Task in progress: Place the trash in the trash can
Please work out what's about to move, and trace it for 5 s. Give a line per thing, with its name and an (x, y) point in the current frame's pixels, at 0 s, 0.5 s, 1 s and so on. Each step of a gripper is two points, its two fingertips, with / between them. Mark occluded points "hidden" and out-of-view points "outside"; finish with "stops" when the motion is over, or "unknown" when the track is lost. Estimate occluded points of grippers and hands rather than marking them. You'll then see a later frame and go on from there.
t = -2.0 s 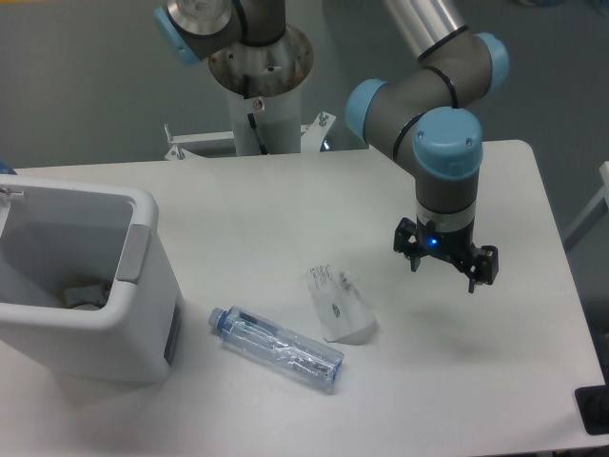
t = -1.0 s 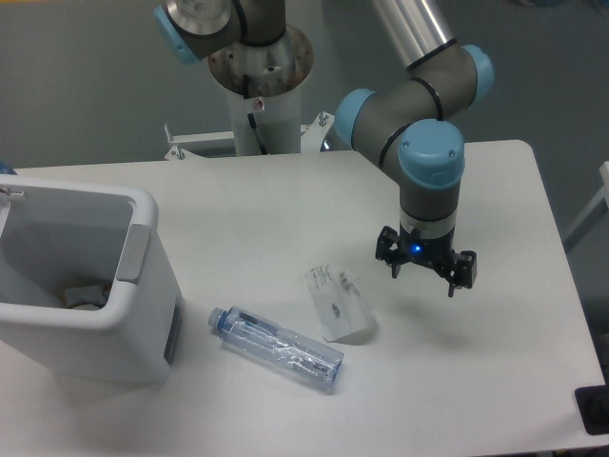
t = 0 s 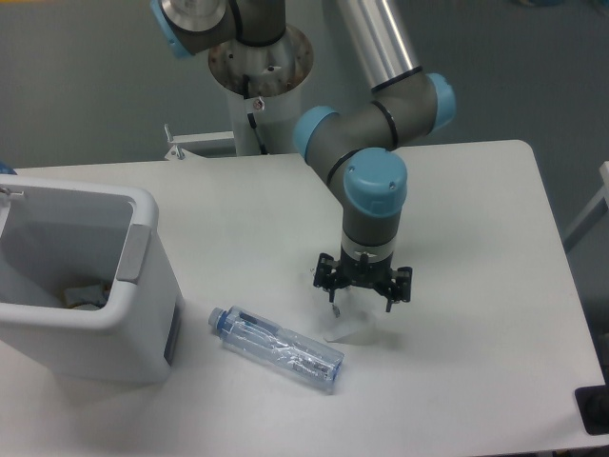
white plastic wrapper: (340, 305) (342, 307) (344, 310) (345, 312) (292, 320) (212, 292) (126, 280) (76, 277) hidden hidden hidden
gripper: (387, 308)/(335, 300) (370, 303)/(337, 297) (347, 308)/(347, 308) (351, 308)/(351, 308) (304, 309)/(304, 309) (228, 278)/(228, 278) (100, 229)/(93, 227) (94, 232)/(12, 200) (214, 272)/(135, 258) (348, 317)/(283, 324) (357, 330)/(305, 352)

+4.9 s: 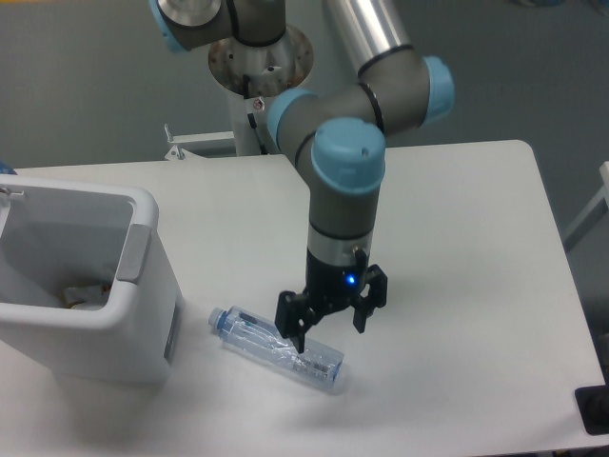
clear plastic bottle: (278, 348) (278, 348) (278, 348) (281, 341) (285, 334) (289, 337) (300, 354) (311, 376) (275, 371) (209, 343) (87, 303)
gripper: (358, 328)/(302, 347) (350, 336)/(302, 362) (337, 341)/(291, 368) (337, 344)/(294, 374) (338, 351)/(298, 381) (330, 367)/(307, 383) (343, 386)/(318, 404) (362, 420)/(332, 436) (341, 425)/(300, 430) (242, 386)/(190, 379) (108, 350)/(51, 329)

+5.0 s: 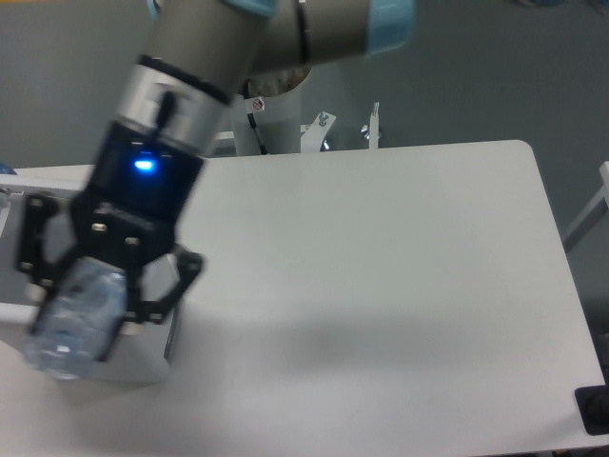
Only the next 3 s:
clear plastic bottle: (87, 303) (27, 279) (27, 282) (47, 293) (55, 297) stops
gripper: (108, 350)/(51, 329) (4, 334)/outside (16, 326)/outside (36, 307)/outside (219, 333)/(132, 305) (396, 358)/(323, 342) (460, 345)/(393, 336)

